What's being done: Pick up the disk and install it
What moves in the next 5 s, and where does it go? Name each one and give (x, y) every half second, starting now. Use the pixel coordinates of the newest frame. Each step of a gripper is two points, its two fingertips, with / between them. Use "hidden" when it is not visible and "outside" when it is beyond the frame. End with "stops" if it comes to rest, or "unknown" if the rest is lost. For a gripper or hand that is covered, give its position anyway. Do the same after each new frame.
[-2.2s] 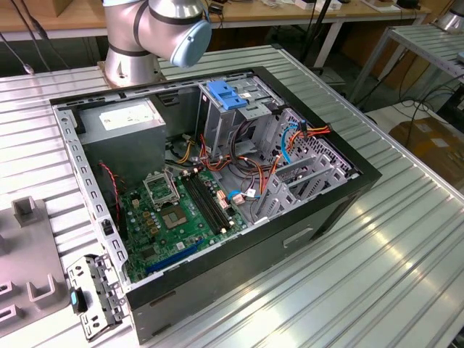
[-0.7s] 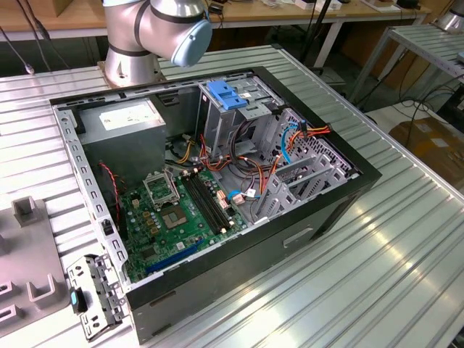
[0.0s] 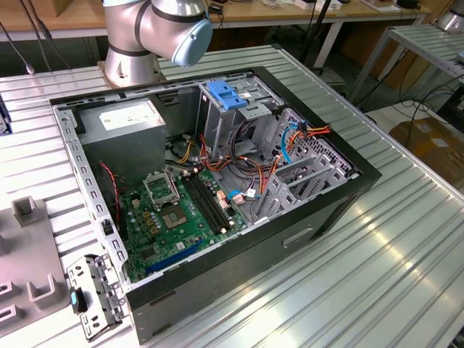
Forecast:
hard disk in blue caddy: (4, 117) (6, 111) (8, 102) (10, 92) (12, 81) (14, 75) (17, 71) (19, 69) (22, 68) (24, 67) (27, 67)

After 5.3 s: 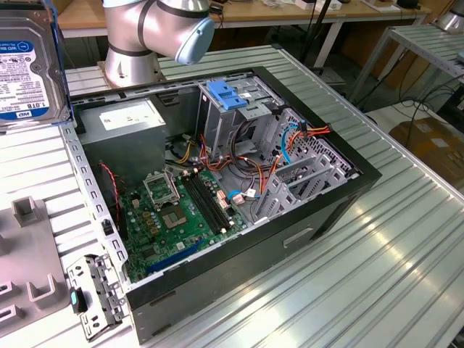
hard disk in blue caddy: (28, 67) (31, 66) (33, 66) (35, 66) (37, 65) (39, 65) (41, 65) (43, 64) (47, 64) (51, 64) (54, 66)
gripper: outside outside outside outside outside outside outside outside outside/(1, 55) (6, 40)/(10, 54) (9, 43)/(13, 57)

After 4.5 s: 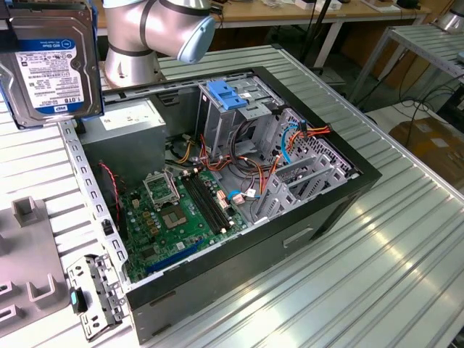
hard disk in blue caddy: (51, 64) (54, 66) (63, 67) (75, 67) (94, 65) (109, 64) (120, 64) (132, 63) (142, 65) (149, 68) (156, 72)
gripper: (6, 40)/(10, 54) (9, 43)/(13, 57) (19, 45)/(23, 59) (39, 44)/(44, 58) (58, 43)/(63, 56) (77, 42)/(83, 55) (90, 42)/(96, 54) (103, 41)/(109, 53) (114, 41)/(121, 52) (122, 44)/(129, 55) (127, 48)/(134, 60)

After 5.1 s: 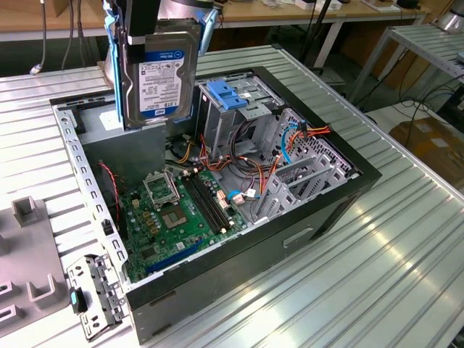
hard disk in blue caddy: (157, 72) (163, 76) (171, 78) (178, 80) (178, 80) (179, 80) (179, 80) (179, 80) (182, 84) (185, 86) (186, 89)
gripper: (128, 49)/(135, 61) (134, 55)/(142, 67) (143, 57)/(151, 69) (151, 60)/(159, 71) (152, 60)/(160, 72) (153, 60)/(161, 71) (153, 60)/(161, 71) (153, 60)/(161, 71) (156, 63)/(164, 75) (157, 65)/(166, 77) (160, 68)/(168, 81)

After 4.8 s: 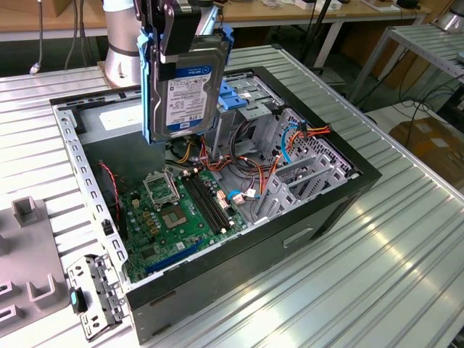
hard disk in blue caddy: (186, 88) (187, 90) (189, 92) (192, 95) (194, 98) (198, 99) (204, 99) (210, 100) (213, 103) (216, 106) (219, 110)
gripper: (159, 67)/(167, 79) (161, 69)/(169, 82) (162, 71)/(171, 84) (164, 74)/(173, 87) (166, 77)/(175, 90) (171, 78)/(180, 91) (180, 77)/(190, 90) (184, 79)/(194, 92) (186, 82)/(196, 95) (190, 86)/(200, 99) (193, 89)/(203, 102)

